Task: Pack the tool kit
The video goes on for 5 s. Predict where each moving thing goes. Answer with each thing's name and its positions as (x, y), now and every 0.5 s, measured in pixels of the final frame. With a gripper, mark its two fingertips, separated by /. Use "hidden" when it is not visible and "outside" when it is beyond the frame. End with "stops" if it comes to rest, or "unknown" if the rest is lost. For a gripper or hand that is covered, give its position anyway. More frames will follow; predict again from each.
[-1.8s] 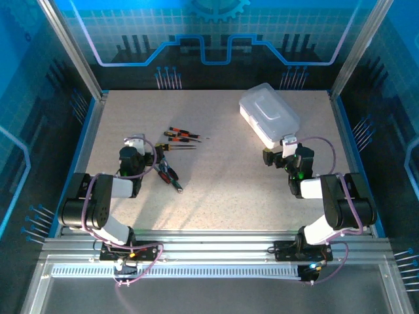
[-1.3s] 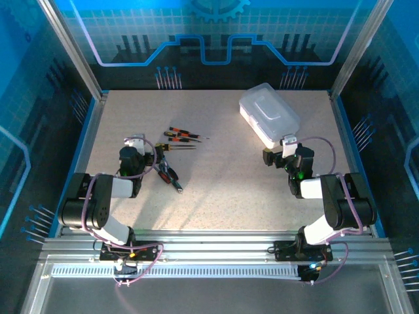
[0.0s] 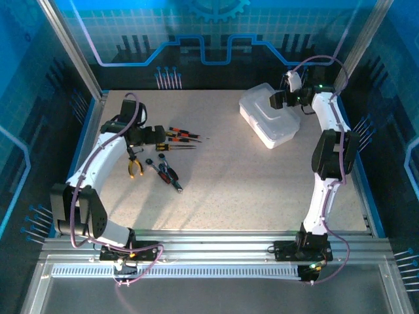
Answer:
translucent plastic toolbox: (269, 116) (268, 118) (263, 132) (259, 143) (258, 143) (253, 144) (245, 147) (244, 147) (246, 146) (244, 145) (232, 148)
robot's left gripper: (136, 140)/(160, 137) (139, 141)/(162, 137) (162, 146)/(184, 145) (182, 149)/(203, 150) stops
robot's right gripper: (270, 102)/(287, 97) (270, 115)/(287, 113) (263, 140)/(283, 144) (262, 144)/(283, 147) (256, 134)/(276, 135) (259, 132)/(268, 133) (252, 136)/(270, 136) (241, 138)/(261, 133) (244, 136)/(258, 131) (250, 133)/(263, 131) (245, 141)/(252, 144)

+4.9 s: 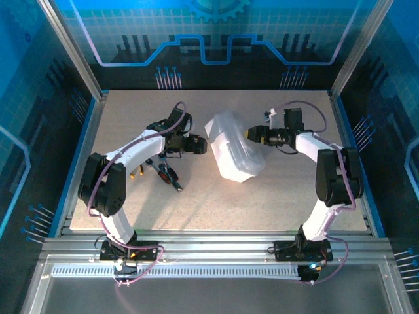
translucent plastic toolbox: (234, 147) (223, 155) (223, 155) (224, 155) (224, 156) (222, 156) stops
robot's left gripper: (181, 149)/(202, 150) (181, 149)/(202, 150) (182, 150)/(203, 150) (181, 156)/(202, 157) (182, 157)/(202, 157) (183, 157)/(203, 159) (177, 156)/(199, 158) (170, 152)/(192, 154) (172, 138)/(194, 137) (199, 141)/(217, 138) (205, 145)/(222, 143)
robot's right gripper: (246, 137)/(253, 139) (246, 154)/(255, 159) (246, 144)/(258, 148) (231, 143)/(244, 145) (229, 142)/(241, 144) (229, 137)/(242, 138) (231, 139)/(245, 139) (233, 138)/(247, 139) (232, 133)/(247, 135) (222, 136)/(239, 137) (220, 138)/(238, 138)

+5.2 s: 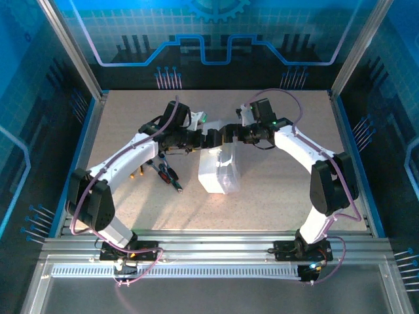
translucent plastic toolbox: (219, 156) (219, 156) (221, 155) (225, 154) (232, 153) (236, 152) (238, 152) (236, 153) stops
robot's left gripper: (206, 146)/(223, 143) (206, 148)/(224, 144) (210, 146)/(227, 143) (215, 144)/(232, 140) (222, 147)/(237, 141) (227, 147)/(239, 140) (229, 143)/(237, 137) (230, 141)/(238, 136) (223, 138)/(230, 134) (218, 139)/(224, 136) (218, 140)/(224, 138)
robot's right gripper: (220, 137)/(237, 138) (221, 136)/(238, 137) (224, 131)/(240, 132) (228, 130)/(239, 131) (228, 129)/(238, 130) (229, 126)/(239, 128) (231, 126)/(241, 127) (230, 127)/(241, 128) (225, 131)/(241, 133) (222, 132)/(238, 133) (226, 135)/(243, 136)

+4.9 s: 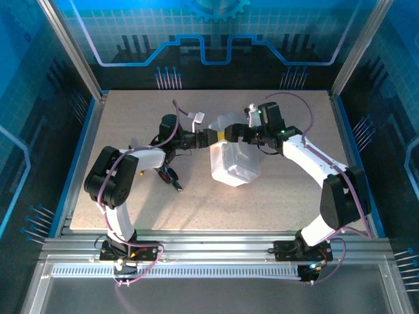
translucent plastic toolbox: (234, 150) (237, 149) (244, 151) (247, 152) (248, 152) (247, 151) (246, 150) (245, 149) stops
robot's left gripper: (218, 140)/(224, 138) (220, 139)/(225, 138) (214, 156)/(222, 150) (200, 141)/(216, 138) (175, 146)/(197, 147) (176, 149)/(197, 150) (187, 152)/(207, 152) (201, 151)/(219, 150) (216, 140)/(230, 137) (234, 134)/(246, 131) (241, 128)/(253, 124)
robot's right gripper: (225, 135)/(242, 136) (229, 134)/(247, 135) (238, 130)/(257, 132) (248, 143)/(270, 142) (247, 144)/(264, 142) (248, 143)/(264, 142) (253, 140)/(266, 143) (256, 139)/(266, 143) (258, 138)/(267, 144) (258, 138)/(267, 143) (258, 137)/(271, 143)

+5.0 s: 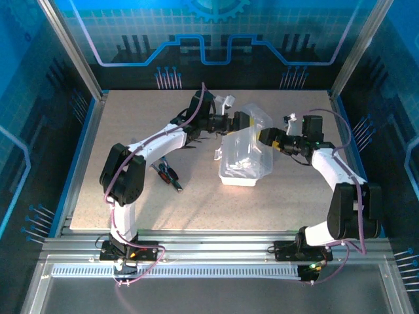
translucent plastic toolbox: (245, 147) (245, 146) (246, 146) (247, 146) (247, 146) (247, 146) (247, 146) (247, 146) (254, 149) (260, 153) (260, 153)
robot's left gripper: (241, 128)/(253, 124) (249, 124)/(261, 121) (257, 124)/(269, 121) (256, 125)/(269, 122) (245, 123)/(258, 121) (204, 134)/(222, 134) (200, 148)/(219, 148) (205, 152)/(223, 152) (205, 154)/(223, 153) (204, 154)/(223, 154) (176, 131)/(197, 130)
robot's right gripper: (258, 137)/(271, 143) (271, 135)/(291, 137) (258, 151)/(282, 145) (253, 151)/(278, 144) (256, 152)/(282, 145) (256, 152)/(281, 145) (254, 153)/(279, 146) (253, 152)/(278, 145) (274, 152)/(300, 149) (285, 151)/(311, 151) (247, 143)/(269, 134)

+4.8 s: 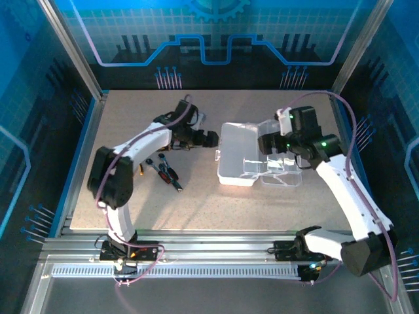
yellow-handled pliers: (135, 165) (135, 165) (135, 165) (134, 165) (130, 166) (132, 164) (140, 159) (148, 159) (150, 159) stops
robot's left gripper: (195, 144)/(215, 144) (131, 153)/(153, 146) (116, 167)/(134, 158) (122, 168)/(138, 160) (126, 164)/(133, 161) (127, 163)/(133, 160) (135, 154)/(141, 152) (154, 146)/(156, 145) (146, 153)/(150, 152) (141, 157)/(147, 156) (141, 159)/(149, 157)
robot's right gripper: (263, 142)/(288, 136) (229, 147)/(249, 136) (222, 145)/(241, 134) (222, 145)/(240, 135) (222, 147)/(240, 137) (222, 147)/(240, 137) (222, 148)/(240, 137) (218, 150)/(235, 140) stops

